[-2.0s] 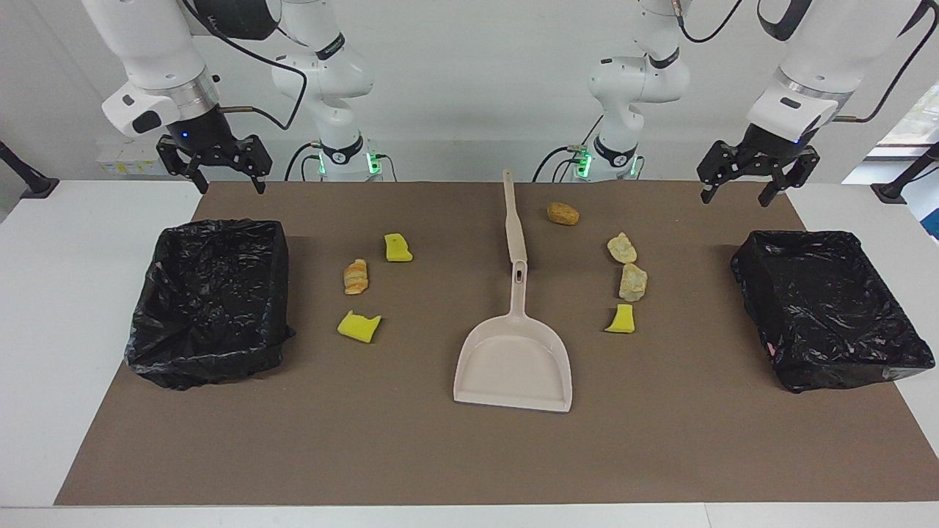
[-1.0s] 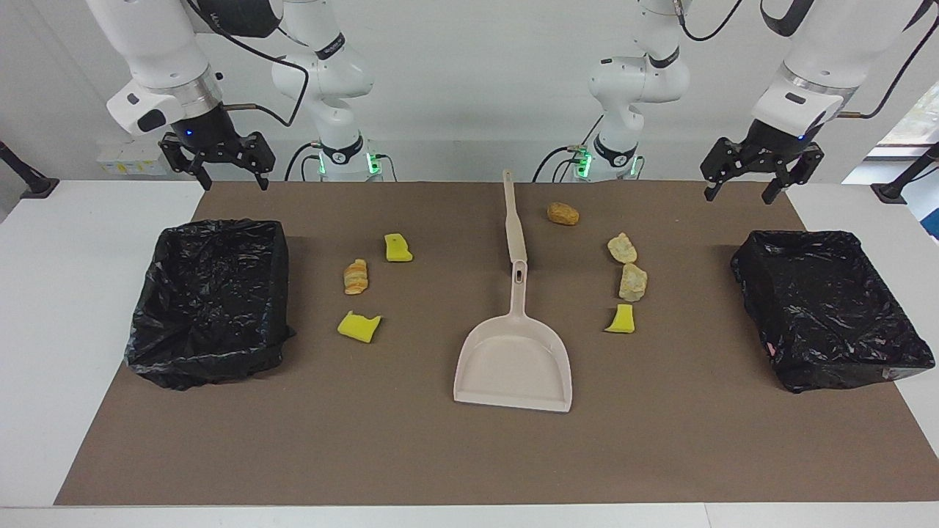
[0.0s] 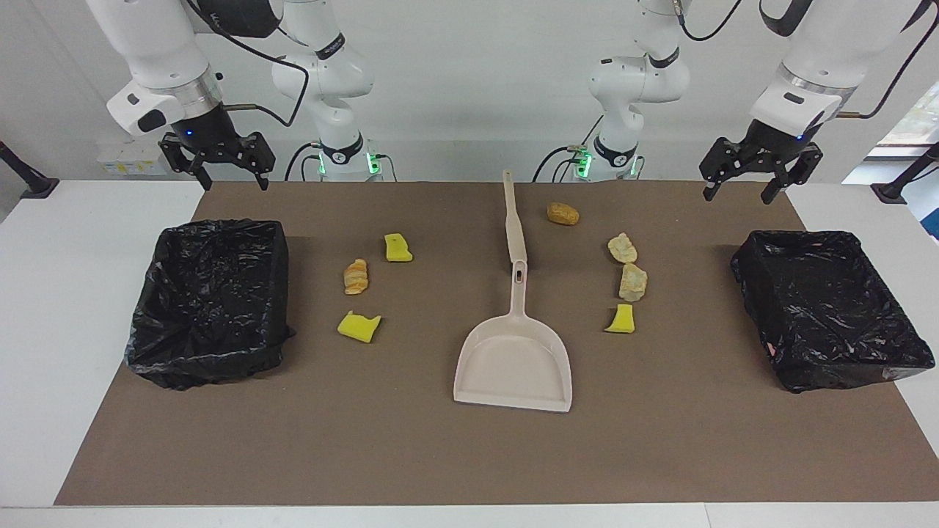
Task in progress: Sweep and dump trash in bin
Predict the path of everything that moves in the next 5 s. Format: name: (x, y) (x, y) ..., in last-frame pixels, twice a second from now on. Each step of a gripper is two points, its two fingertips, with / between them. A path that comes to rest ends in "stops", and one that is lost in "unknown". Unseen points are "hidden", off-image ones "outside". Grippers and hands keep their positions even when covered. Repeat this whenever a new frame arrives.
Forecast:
beige hand brush: (514, 223) (514, 223) (514, 223) (514, 223) (514, 223) (514, 223) (514, 223) (509, 225) (520, 218) (545, 199) (561, 188)
robot's left gripper: (713, 196)/(766, 199) (713, 196)/(767, 199) (683, 195)/(737, 199) (586, 178)/(632, 185) (532, 183)/(572, 188) (497, 190)/(532, 194) (493, 196)/(526, 199) (500, 200)/(517, 201) (515, 196)/(525, 196) (557, 159)/(567, 162) (583, 157)/(591, 162)
robot's right gripper: (210, 187)/(263, 187) (210, 187)/(263, 187) (210, 187)/(263, 187) (210, 187)/(263, 187) (225, 190)/(278, 188) (269, 215)/(319, 213) (293, 224)/(342, 223) (298, 229)/(346, 228) (341, 237)/(388, 238) (403, 257)/(448, 259) (475, 261)/(516, 263)

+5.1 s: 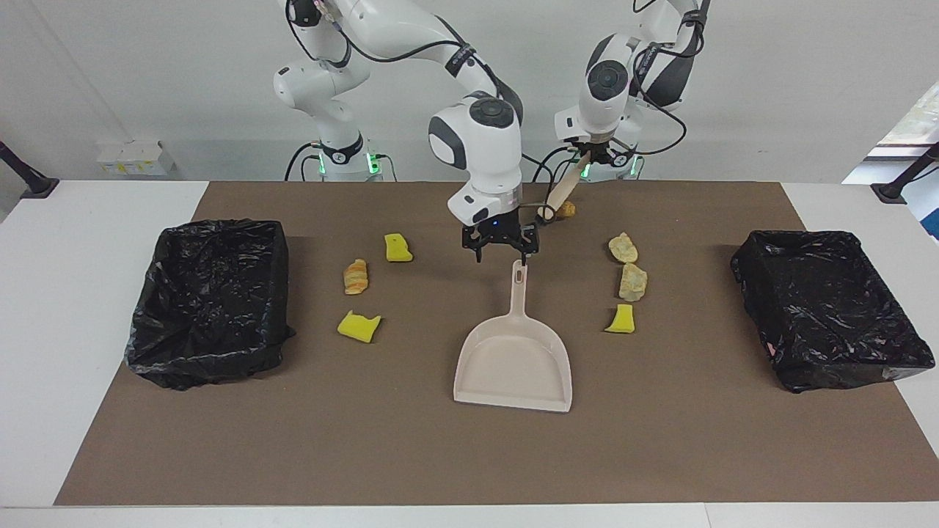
beige dustpan: (514, 353) (514, 353) (514, 353) (505, 358) (492, 342) (486, 329) (483, 318) (490, 313) (495, 305) (491, 297) (492, 293)
beige hand brush: (563, 186) (578, 183) (572, 176) (565, 182) (587, 216) (618, 249) (662, 241) (674, 223) (653, 216) (627, 237) (609, 257)
brown oval bread roll: (562, 213) (562, 213) (558, 216) (558, 216) (583, 249) (607, 278) (607, 279) (607, 279) (607, 279) (602, 286) (581, 300)
small pale croissant piece: (622, 248) (622, 248) (622, 248) (622, 248) (622, 248) (622, 248) (622, 248) (622, 248) (622, 248) (615, 261) (595, 283)
pale bread chunk: (632, 282) (632, 282) (632, 282) (632, 282) (632, 282) (632, 282) (632, 282) (632, 282) (632, 282) (631, 292) (615, 311)
yellow sponge piece: (621, 320) (621, 320) (621, 320) (621, 320) (621, 320) (621, 320) (621, 320) (621, 320) (621, 320) (622, 325) (611, 338)
robot's left gripper: (583, 156)/(591, 162) (602, 156)/(609, 163) (598, 149)/(604, 157) (591, 156)/(597, 163) (600, 188)/(606, 195) (638, 222)/(646, 229) (673, 205)/(683, 211) (659, 190)/(669, 188) (627, 188)/(635, 183) (593, 221)/(600, 215) (590, 240)/(599, 236)
robot's right gripper: (481, 261)/(522, 264) (491, 280)/(529, 283) (500, 288)/(522, 290) (496, 292)/(510, 292) (447, 276)/(461, 272) (432, 278)/(442, 270) (424, 276)/(431, 266) (433, 279)/(440, 269) (433, 277)/(438, 267) stops

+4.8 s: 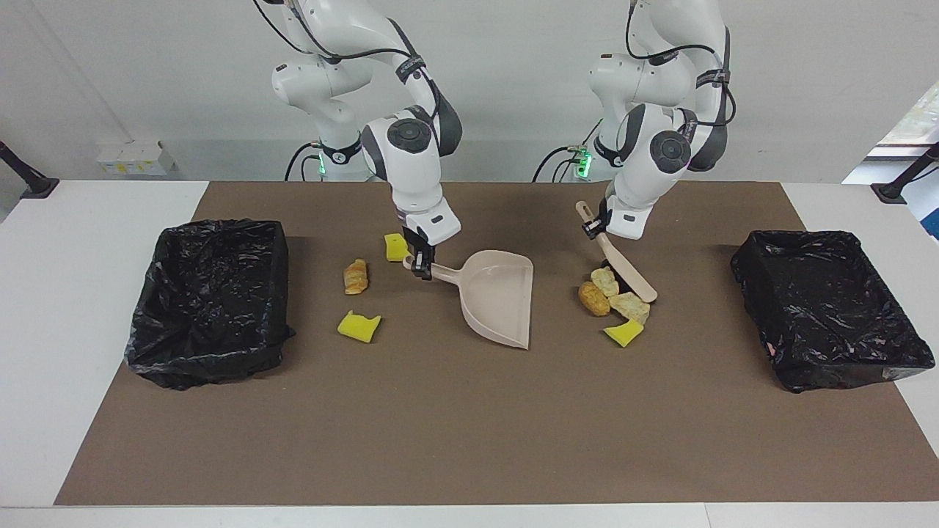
beige hand brush: (618, 255) (589, 261) (538, 247) (556, 253) (591, 278) (628, 317) (607, 313) (556, 279) (547, 266) (549, 259) (518, 249)
brown oval bread roll: (593, 298) (554, 306) (532, 308) (528, 311) (525, 312) (525, 312) (517, 310) (494, 305) (483, 303) (476, 302) (469, 302)
small pale croissant piece: (605, 280) (574, 289) (515, 279) (510, 280) (508, 280) (508, 280) (505, 279) (498, 278) (490, 278) (483, 280) (475, 280)
pale bread chunk: (629, 307) (582, 320) (572, 318) (572, 318) (572, 318) (572, 318) (560, 306) (527, 273) (514, 267) (507, 269) (499, 268)
yellow sponge piece: (624, 333) (583, 349) (581, 349) (581, 349) (581, 349) (581, 349) (566, 340) (522, 315) (518, 307) (525, 303) (499, 299)
robot's left gripper: (591, 238)/(599, 233) (572, 236)/(582, 235) (530, 219)/(540, 220) (533, 205)/(544, 207) (593, 239)/(604, 242) (644, 286)/(655, 290) (617, 280)/(627, 286) (563, 243)/(572, 249) (547, 233)/(557, 236) (545, 221)/(555, 222) (516, 213)/(527, 215)

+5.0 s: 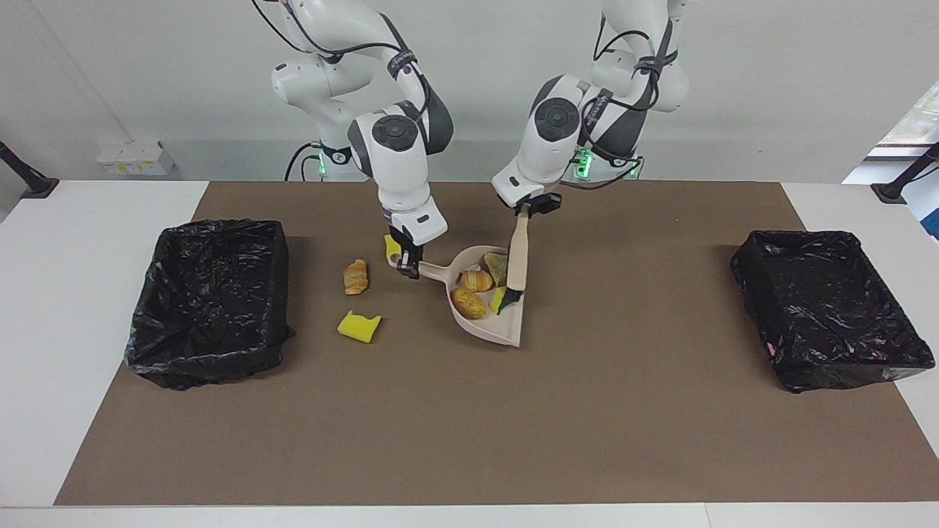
beige dustpan: (480, 292) (480, 292) (478, 295) (467, 297) (397, 309) (289, 319) (212, 311) (178, 305) (166, 302) (159, 301) (157, 299)
beige hand brush: (518, 249) (486, 216) (501, 183) (526, 178) (529, 186) (530, 195) stops
brown oval bread roll: (469, 302) (468, 304) (465, 306) (453, 311) (379, 322) (264, 331) (187, 319) (183, 314) (231, 331) stops
small pale croissant piece: (475, 280) (475, 282) (472, 283) (461, 287) (393, 297) (288, 306) (214, 296) (180, 289) (175, 289) (191, 293) (240, 305)
pale bread chunk: (499, 268) (502, 270) (499, 271) (486, 275) (421, 285) (320, 296) (251, 290) (222, 286) (215, 285) (234, 295) (248, 286)
yellow sponge piece: (499, 299) (487, 272) (471, 263) (458, 266) (390, 273) (285, 281) (215, 272) (187, 267) (189, 272) (202, 322) (214, 331)
robot's left gripper: (517, 214)/(528, 216) (493, 180)/(503, 183) (510, 145)/(520, 148) (522, 145)/(532, 146) (520, 160)/(530, 159) (519, 171)/(528, 170) (518, 175)/(531, 175) (511, 190)/(545, 191) (555, 200)/(597, 205) (585, 196)/(632, 201) (606, 204)/(653, 210)
robot's right gripper: (415, 278)/(418, 267) (415, 278)/(418, 267) (412, 281)/(416, 270) (401, 284)/(404, 273) (329, 291)/(334, 278) (204, 293)/(214, 281) (113, 274)/(127, 263) (86, 258)/(99, 247) (81, 254)/(95, 243) (66, 251)/(80, 240) (64, 250)/(79, 239)

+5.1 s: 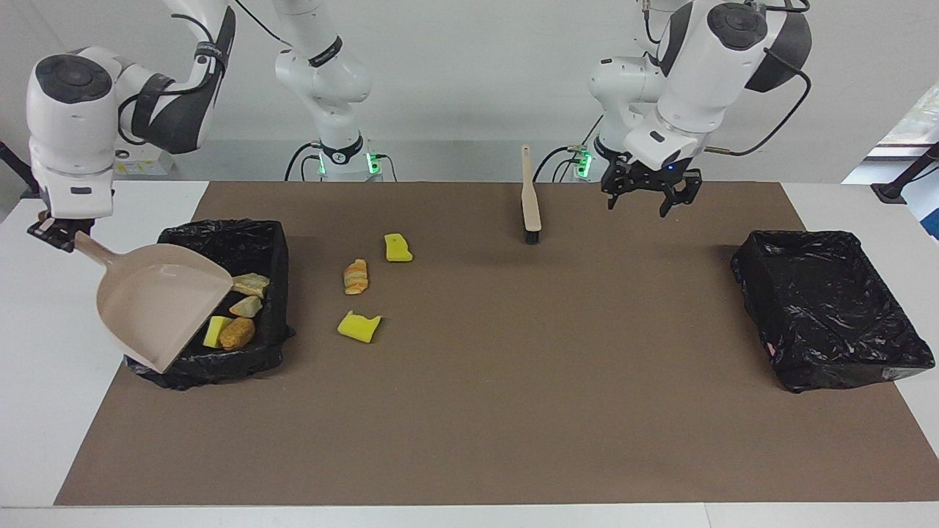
beige dustpan: (157, 299) (165, 279) (217, 281) (293, 295) (384, 317) (468, 335) (524, 339) (533, 337) (541, 340) stops
robot's left gripper: (616, 206)/(664, 213) (690, 191)/(744, 196) (702, 174)/(757, 180) stops
robot's right gripper: (65, 248)/(79, 237) (68, 230)/(79, 218) (122, 241)/(132, 229) (213, 247)/(225, 237) (319, 259)/(333, 250) (414, 284)/(426, 276) (474, 281)/(486, 275) (509, 275)/(523, 273) (524, 281)/(543, 280) (499, 270)/(542, 269) (419, 274)/(466, 272)

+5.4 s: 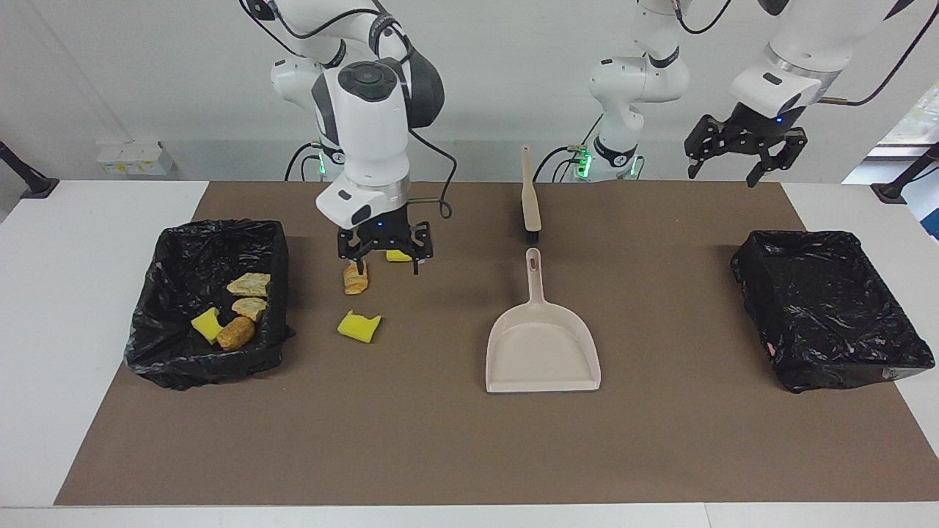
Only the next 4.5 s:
robot's left gripper: (693, 176)/(747, 183) (590, 233)/(638, 240) (545, 258)/(586, 263) (520, 280)/(560, 285) (527, 286)/(549, 289) (538, 282)/(551, 285) (568, 283)/(580, 290) (581, 282)/(592, 291) stops
robot's right gripper: (360, 272)/(410, 272) (288, 263)/(341, 259) (272, 240)/(326, 236) (278, 236)/(331, 231) (297, 231)/(349, 223) (335, 232)/(383, 221) (388, 233)/(431, 225) (451, 219)/(490, 211) (474, 179)/(510, 174) (512, 169)/(544, 167)

